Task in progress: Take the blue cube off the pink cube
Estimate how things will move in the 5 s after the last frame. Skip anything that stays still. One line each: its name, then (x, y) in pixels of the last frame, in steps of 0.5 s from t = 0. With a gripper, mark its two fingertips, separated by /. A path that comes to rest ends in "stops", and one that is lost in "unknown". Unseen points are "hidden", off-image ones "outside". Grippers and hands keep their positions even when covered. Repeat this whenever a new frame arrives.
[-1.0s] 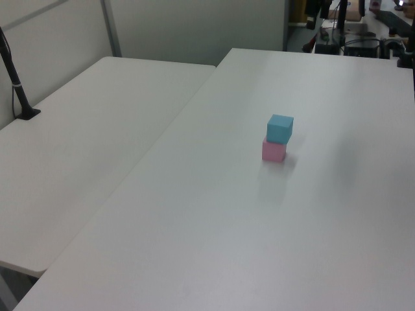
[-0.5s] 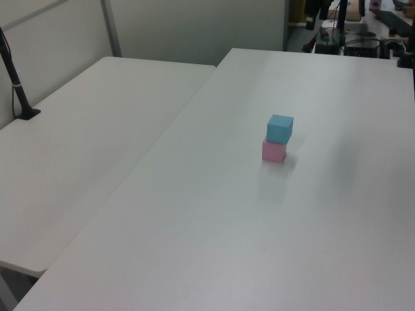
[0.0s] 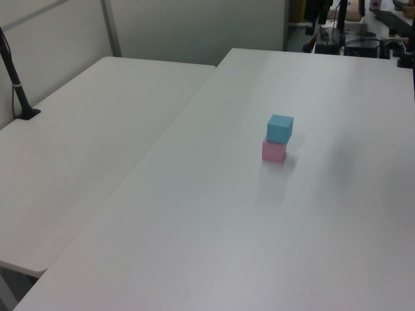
blue cube: (280, 129) (280, 129) (280, 129) (280, 129) (280, 129) (281, 128) (280, 127) (281, 113) (298, 92) (319, 106) (324, 112)
gripper: (321, 25)/(310, 35) (309, 55)/(301, 67) (286, 98)/(278, 110) (282, 112)/(274, 125) (282, 111)/(274, 125) (283, 114)/(276, 129) (281, 120)/(277, 128) (282, 104)/(278, 112) (299, 83)/(296, 90) (321, 96)/(320, 104) (327, 96)/(325, 110)

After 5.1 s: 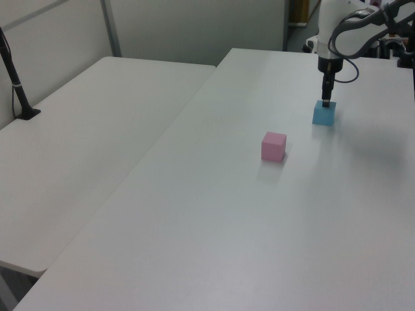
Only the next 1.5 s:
gripper: (328, 92)/(326, 107) (333, 56)/(325, 67) (331, 35)/(316, 44) (323, 28)/(311, 37)

